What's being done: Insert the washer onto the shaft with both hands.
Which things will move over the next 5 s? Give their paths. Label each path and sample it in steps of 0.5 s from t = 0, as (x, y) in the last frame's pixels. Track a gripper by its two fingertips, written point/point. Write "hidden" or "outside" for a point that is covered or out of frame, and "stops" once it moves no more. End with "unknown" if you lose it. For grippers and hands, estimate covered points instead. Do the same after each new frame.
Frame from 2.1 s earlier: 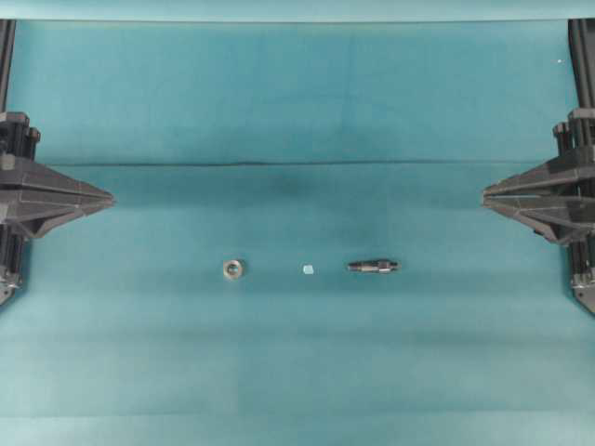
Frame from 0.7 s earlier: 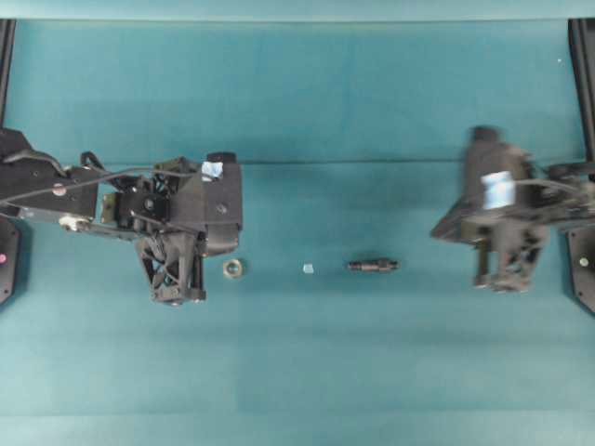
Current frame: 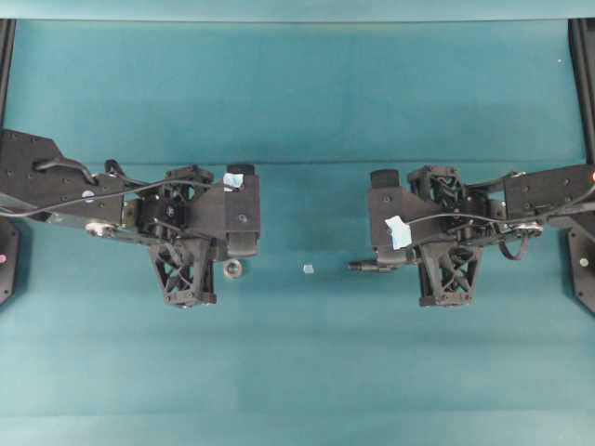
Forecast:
dark metal shaft: (373, 266) (373, 266) (373, 266) (373, 266) (373, 266) (373, 266) (373, 266) (373, 266) (374, 263) (374, 262) (354, 241)
robot's left gripper: (242, 256)/(242, 258) (239, 255)/(239, 258) (238, 233)/(236, 292) (244, 240)/(243, 297) (242, 243)/(241, 299) (243, 244)/(242, 299) (243, 245)/(242, 301) (244, 255)/(242, 294) (245, 265)/(244, 285) (246, 263)/(245, 283) (247, 239)/(247, 260)
robot's right gripper: (393, 253)/(393, 253) (392, 271)/(389, 240) (388, 288)/(383, 226) (388, 291)/(382, 231) (387, 293)/(382, 235) (388, 294)/(382, 238) (386, 294)/(381, 240) (385, 283)/(382, 250) (383, 262)/(383, 256) (382, 262)/(382, 256) (367, 241)/(367, 234)

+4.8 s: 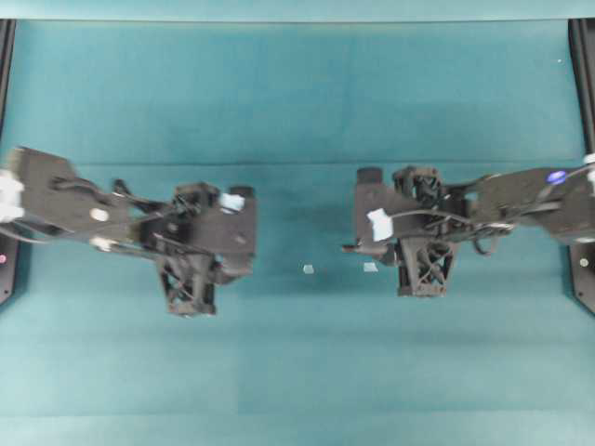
silver metal washer: hidden (250, 227) (272, 214) (277, 204) (292, 214) (297, 215) (299, 216) stops
dark metal shaft: (366, 249) (340, 231) (328, 220) (337, 213) (338, 217) (326, 221) (321, 221) (316, 220) stops
robot's left gripper: (247, 257)/(246, 278) (261, 218)/(261, 241) (279, 205)/(279, 229) (284, 193)/(285, 217) (297, 203)/(298, 226) (303, 204)/(304, 227) (307, 205)/(308, 228) (308, 205)/(309, 228) stops
robot's right gripper: (376, 250)/(376, 244) (351, 232)/(351, 226) (339, 223)/(339, 216) (349, 217)/(349, 210) (350, 221)/(350, 214) (342, 226)/(342, 220) (332, 226)/(332, 220) (328, 225)/(328, 218) (325, 225)/(325, 219) (324, 222)/(324, 215) (323, 218)/(324, 211)

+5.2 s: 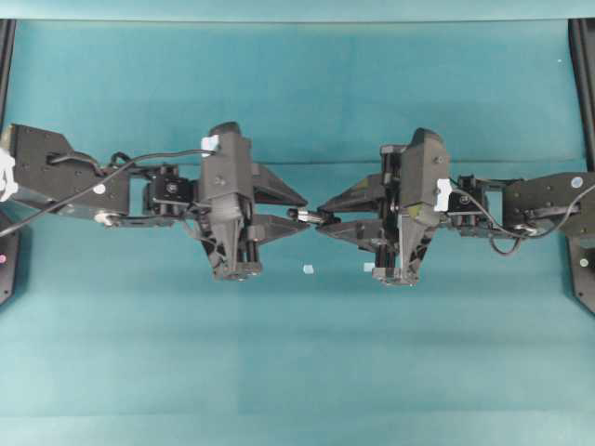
robot's left gripper: (309, 211)/(310, 233) (312, 211)/(314, 233) (316, 212)/(317, 235) (319, 212)/(320, 235) (321, 198)/(324, 250) (310, 197)/(313, 250) (305, 196)/(307, 248) (298, 188)/(298, 242) (276, 191)/(275, 244) (254, 192)/(253, 246) (253, 192)/(251, 246)

